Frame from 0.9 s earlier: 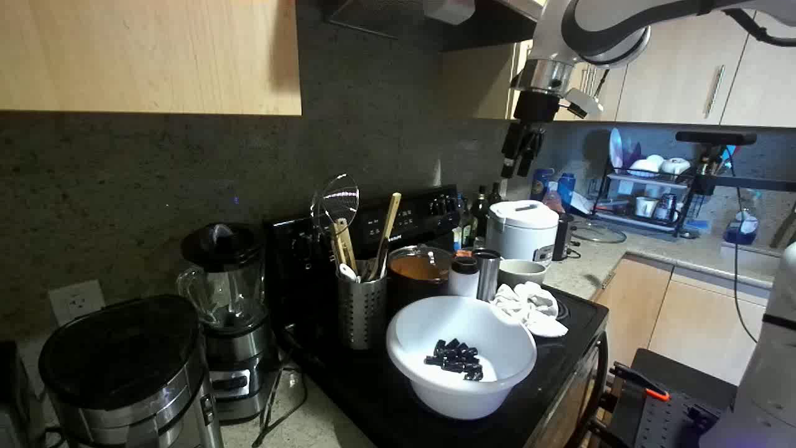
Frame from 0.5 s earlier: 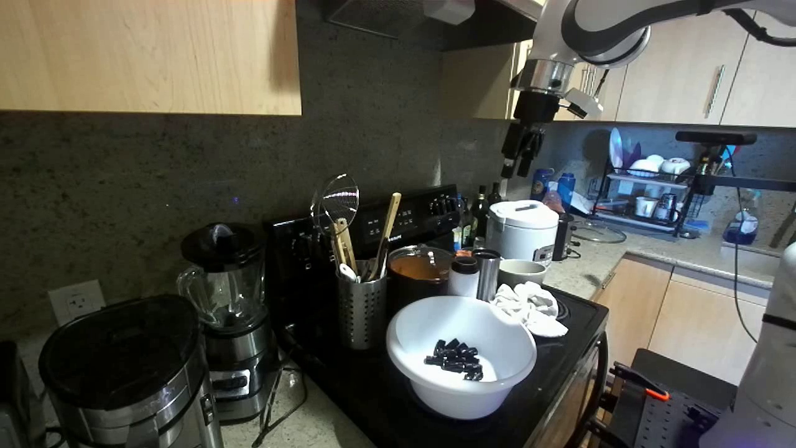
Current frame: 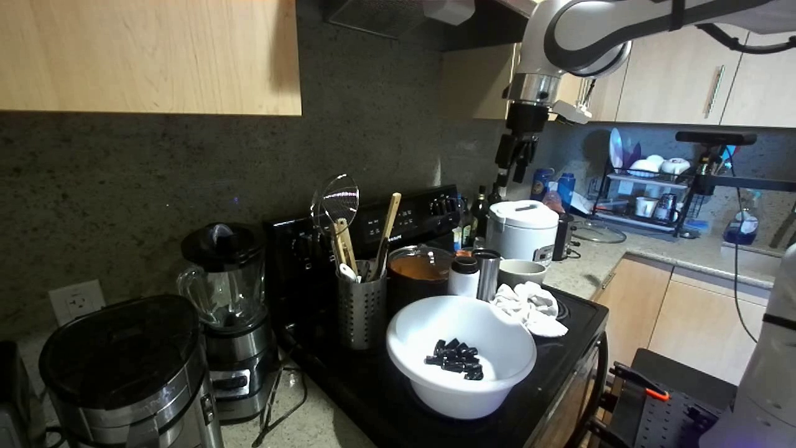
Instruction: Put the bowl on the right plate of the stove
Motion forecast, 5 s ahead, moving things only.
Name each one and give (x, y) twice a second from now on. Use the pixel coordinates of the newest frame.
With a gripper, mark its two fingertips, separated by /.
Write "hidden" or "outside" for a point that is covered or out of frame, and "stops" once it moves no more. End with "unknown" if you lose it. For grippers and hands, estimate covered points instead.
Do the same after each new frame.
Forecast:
gripper: (516, 182)/(501, 185) (505, 187)/(488, 194) (513, 200)/(498, 209) (525, 219)/(512, 228) (533, 239)/(521, 248) (528, 264)/(517, 272) (526, 275)/(516, 285) (525, 282)/(519, 290) (520, 284)/(518, 286) (514, 278)/(513, 280) (511, 263)/(510, 264)

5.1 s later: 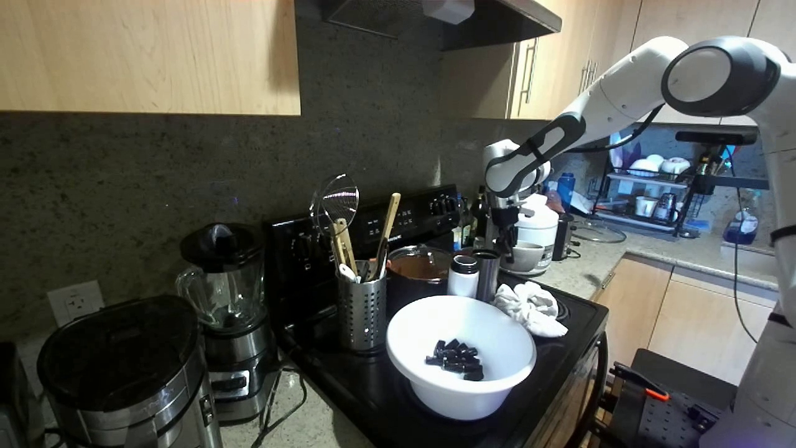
small white bowl: (520, 256) (546, 251) (555, 262) (563, 275) (561, 282) (554, 284) (551, 287) stops
gripper: (512, 261)/(511, 262) (538, 257)/(537, 258) (556, 268)/(555, 270) (559, 282)/(558, 284) (552, 292)/(551, 294) (550, 293)/(549, 295) (550, 296)/(550, 298) (544, 300)/(544, 303) (541, 296)/(539, 306) (532, 272)/(526, 289) (514, 239)/(505, 250)

